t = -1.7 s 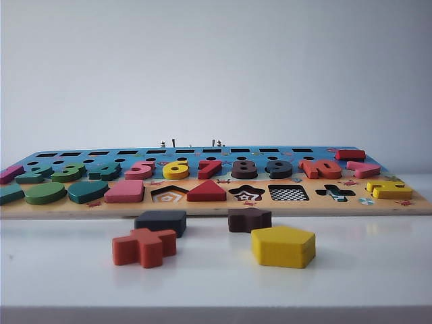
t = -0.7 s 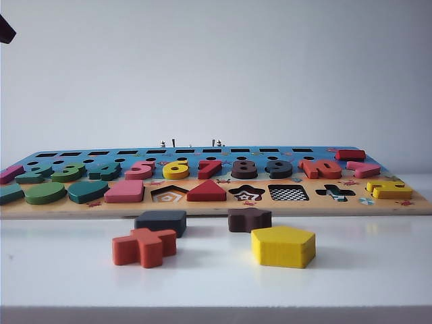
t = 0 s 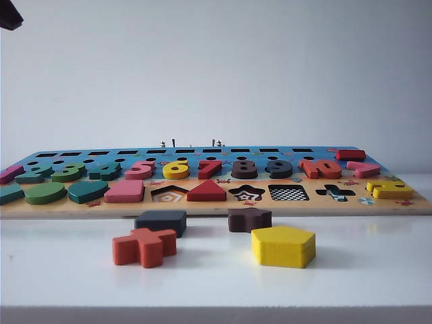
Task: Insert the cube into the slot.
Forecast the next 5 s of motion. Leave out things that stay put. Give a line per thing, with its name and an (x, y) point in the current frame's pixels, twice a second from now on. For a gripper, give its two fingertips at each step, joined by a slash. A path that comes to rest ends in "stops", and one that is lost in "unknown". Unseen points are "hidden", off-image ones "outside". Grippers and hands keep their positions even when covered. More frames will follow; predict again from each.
robot's right gripper: outside (245, 21)/(260, 43) (231, 102)/(242, 103) (189, 163)/(203, 154) (163, 202)/(177, 185) (157, 225)/(171, 206) (144, 225)/(161, 206) (143, 232)/(160, 211) (141, 243)/(158, 221) (143, 239)/(156, 223) (144, 238)/(155, 223)

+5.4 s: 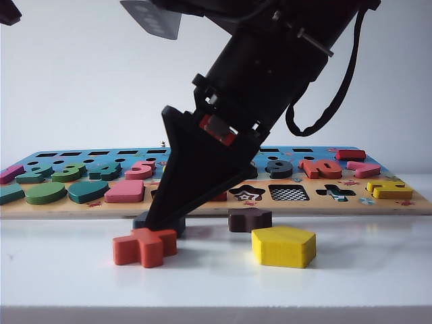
dark blue square block: (159, 224) (169, 194) (204, 114) (269, 138) (289, 153) (288, 170) (288, 180) (288, 185) stops
robot's left gripper: (20, 27)/(20, 27) (20, 27)/(20, 27) (20, 27)/(20, 27) (20, 27)/(20, 27) (20, 27)/(20, 27) (26, 23)/(26, 23) (38, 15)/(38, 15) outside stops
robot's right gripper: (144, 237)/(155, 223) (148, 202)/(159, 190) (195, 118)/(202, 111) (267, 144)/(267, 133) (284, 162)/(277, 147) (284, 180)/(277, 165) (284, 195)/(276, 179) (283, 196)/(276, 181) (283, 197)/(276, 181) (283, 196)/(276, 181) (288, 196)/(282, 181)

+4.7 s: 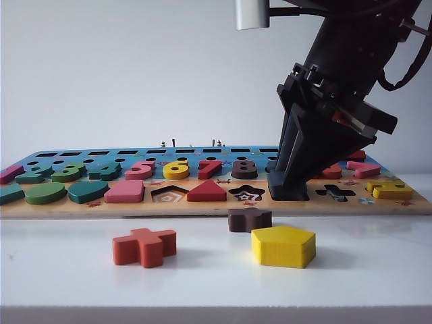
robot's right gripper: (283, 196)/(277, 180) (288, 196)/(282, 181) (285, 197)/(279, 182) (281, 196)/(275, 181) (284, 197)/(279, 181) (284, 197)/(279, 181) (283, 198)/(278, 182) (282, 202)/(276, 185) (281, 206)/(273, 180) (258, 138)/(268, 115) (248, 45)/(286, 52)

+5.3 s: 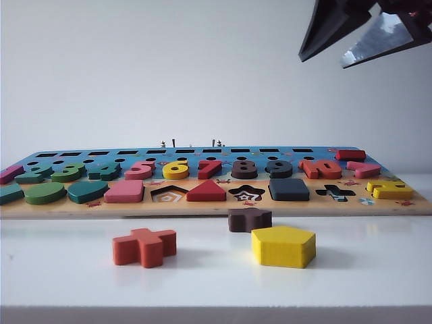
robot's left gripper: outside outside (56, 1)/(56, 1) (47, 9)/(47, 9) (24, 19)/(24, 19) outside outside outside outside outside outside
robot's right gripper: (297, 62)/(337, 70) (377, 64)/(423, 73) outside outside outside outside outside outside stops

